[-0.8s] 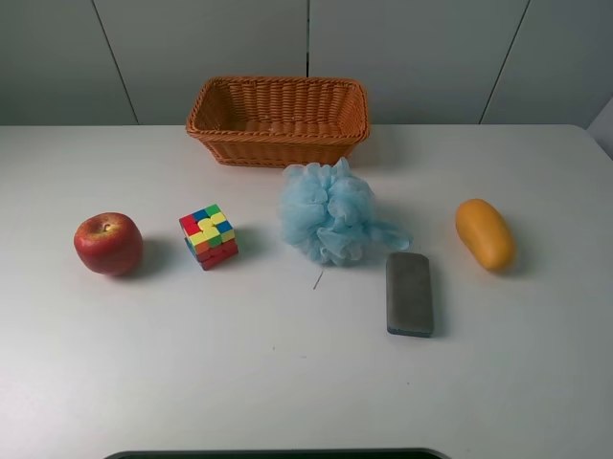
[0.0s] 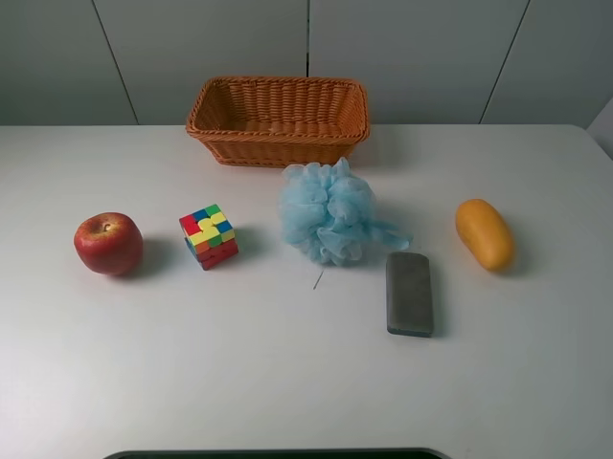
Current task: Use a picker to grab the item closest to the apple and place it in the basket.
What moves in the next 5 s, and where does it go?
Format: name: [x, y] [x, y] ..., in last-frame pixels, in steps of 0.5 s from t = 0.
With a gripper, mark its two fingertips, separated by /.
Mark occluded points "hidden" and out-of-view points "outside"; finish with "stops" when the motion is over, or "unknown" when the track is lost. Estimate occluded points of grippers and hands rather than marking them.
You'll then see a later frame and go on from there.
multicolored Rubik's cube: [209, 236] [209, 236] [209, 236] [209, 236] [209, 236] [209, 236] [210, 237] [212, 238] [233, 177] [260, 97] [280, 72]
black robot gripper: outside outside outside [185, 186]/[159, 164] [217, 215]/[195, 189] [224, 245]/[202, 212] [224, 262]/[201, 224] [221, 257]/[205, 227] [248, 195]/[223, 167] [278, 114]/[248, 89] [297, 84]/[268, 65]

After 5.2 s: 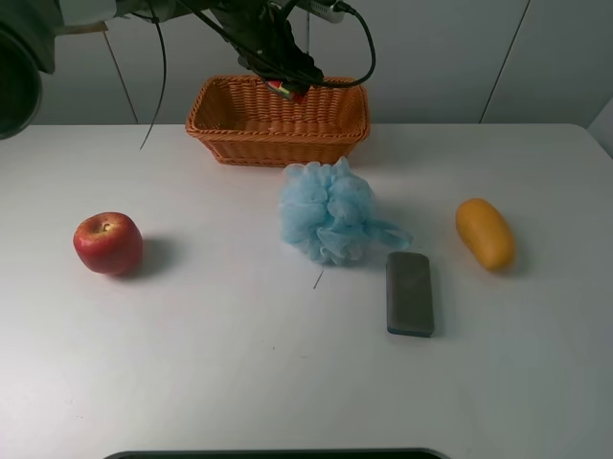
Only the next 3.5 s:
multicolored Rubik's cube: [285, 83] [278, 105] [265, 117] stops
black robot gripper: [301, 93]/[274, 77] [295, 109]/[264, 93] [288, 90]/[236, 70] [261, 54]/[206, 35] outside outside outside outside

